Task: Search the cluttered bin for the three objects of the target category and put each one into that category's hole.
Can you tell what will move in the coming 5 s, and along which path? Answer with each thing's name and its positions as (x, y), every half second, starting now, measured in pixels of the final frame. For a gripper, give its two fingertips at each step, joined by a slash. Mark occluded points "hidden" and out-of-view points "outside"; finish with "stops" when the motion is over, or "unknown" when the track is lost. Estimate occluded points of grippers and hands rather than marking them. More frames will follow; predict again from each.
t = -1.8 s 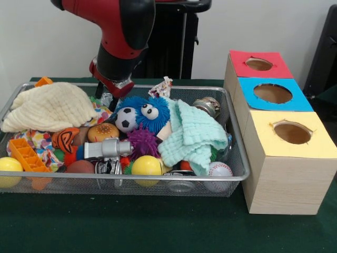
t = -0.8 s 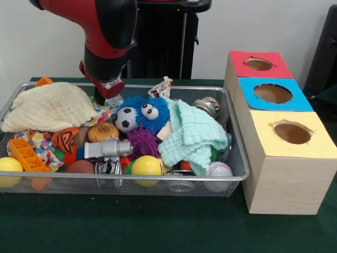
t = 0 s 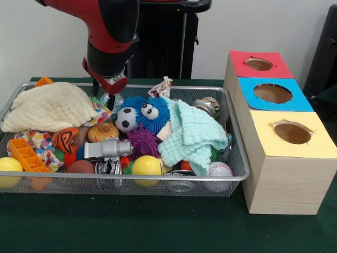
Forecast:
gripper: (105, 106)/(94, 95) (109, 104)/(98, 93) (112, 100)/(101, 90) (113, 103)/(102, 92) (115, 104)/(104, 94) (115, 105)/(104, 95) (115, 107)/(104, 98) (113, 107)/(104, 98) (114, 106)/(105, 98) (114, 105)/(105, 97) (117, 105)/(108, 97)

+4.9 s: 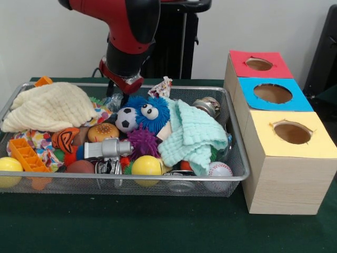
crushed clear plastic bottle: (114, 103) (116, 104) (118, 102) (120, 99) (119, 95) (117, 90) (119, 86) (128, 83) (142, 80) (161, 75) (178, 72)
gripper: (117, 105)/(108, 97) (119, 105)/(110, 98) (122, 103)/(113, 95) (125, 96)/(116, 89) (122, 92)/(113, 85) (120, 86)/(109, 79) (121, 80)/(111, 73) (128, 79)/(118, 72) (143, 75)/(132, 68) (164, 69)/(151, 61) (182, 66)/(169, 59)

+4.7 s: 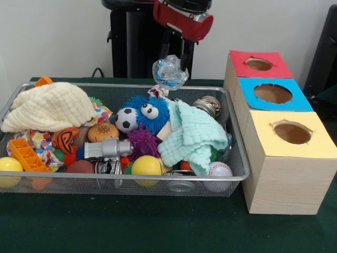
crushed clear plastic bottle: (170, 73) (184, 72) (202, 67) (222, 59) (244, 56) (268, 59) (278, 66) (275, 73) (273, 77) stops
gripper: (174, 67)/(161, 59) (189, 66)/(175, 59) (207, 61)/(193, 54) (228, 51)/(213, 44) (248, 48)/(232, 41) (274, 51)/(258, 44) (286, 59)/(270, 52) (281, 67)/(266, 59) (278, 71)/(264, 64) stops

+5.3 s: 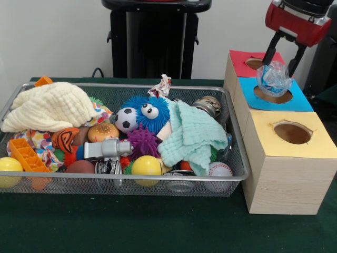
crushed clear plastic bottle: (274, 79) (272, 79) (273, 91) hidden hidden hidden hidden hidden hidden hidden hidden
mint green cloth: (192, 134) (192, 134) (192, 134) (192, 134) (192, 134) (192, 134) (192, 134) (192, 134) (196, 134) (204, 131) (211, 122)
gripper: (279, 72)/(265, 65) (277, 72)/(263, 65) (275, 73)/(258, 64) (276, 73)/(258, 64) (266, 79)/(249, 68) (220, 103)/(205, 92) (176, 128)/(163, 118) (170, 140)/(158, 131) (178, 133)/(166, 124) (189, 128)/(177, 119) (204, 116)/(191, 106)

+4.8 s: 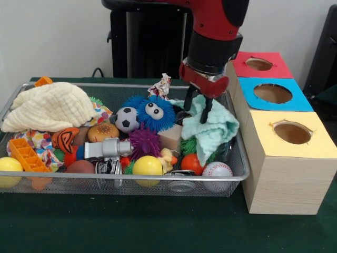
mint green cloth: (208, 125) (215, 118) (205, 123) (203, 125) (202, 128) (201, 129) (188, 133) (152, 136) (131, 137) (131, 137) (136, 136)
yellow ball: (147, 171) (147, 171) (147, 171) (147, 171) (147, 171) (147, 171) (147, 171) (136, 170) (126, 169) stops
green spiky ball: (200, 148) (200, 148) (200, 148) (200, 148) (200, 148) (199, 150) (194, 150) (173, 147) (158, 148) (162, 151) (169, 153)
red-orange ball: (193, 165) (193, 165) (193, 165) (193, 165) (193, 166) (193, 166) hidden (153, 174) (151, 177) (155, 179) (162, 179)
silver plastic toy: (108, 149) (108, 149) (108, 149) (108, 149) (108, 149) (108, 149) (108, 149) (91, 149) (77, 149) stops
gripper: (197, 120)/(185, 111) (213, 109)/(200, 100) (220, 107)/(205, 97) (218, 112)/(204, 103) (211, 131)/(197, 122) (203, 131)/(203, 131) (195, 133)/(195, 133) (141, 143)/(141, 143) (107, 149)/(107, 149) (117, 150)/(108, 141) (126, 147)/(114, 136)

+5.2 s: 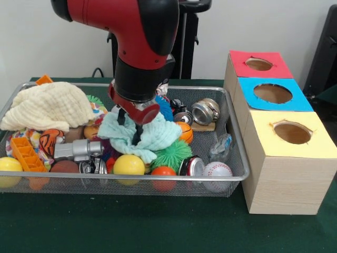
crushed clear plastic bottle: (222, 147) (222, 147) (222, 147) (222, 147) (222, 147) (222, 147) (220, 148) (208, 152) (207, 156) stops
gripper: (127, 145)/(115, 134) (139, 129)/(126, 118) (145, 116)/(130, 105) (163, 121)/(147, 111) (184, 130)/(168, 121) (204, 129)/(189, 121) (220, 131)/(204, 123) (218, 154)/(202, 146) (218, 165)/(202, 157) (218, 165)/(202, 157) (209, 162)/(194, 152)

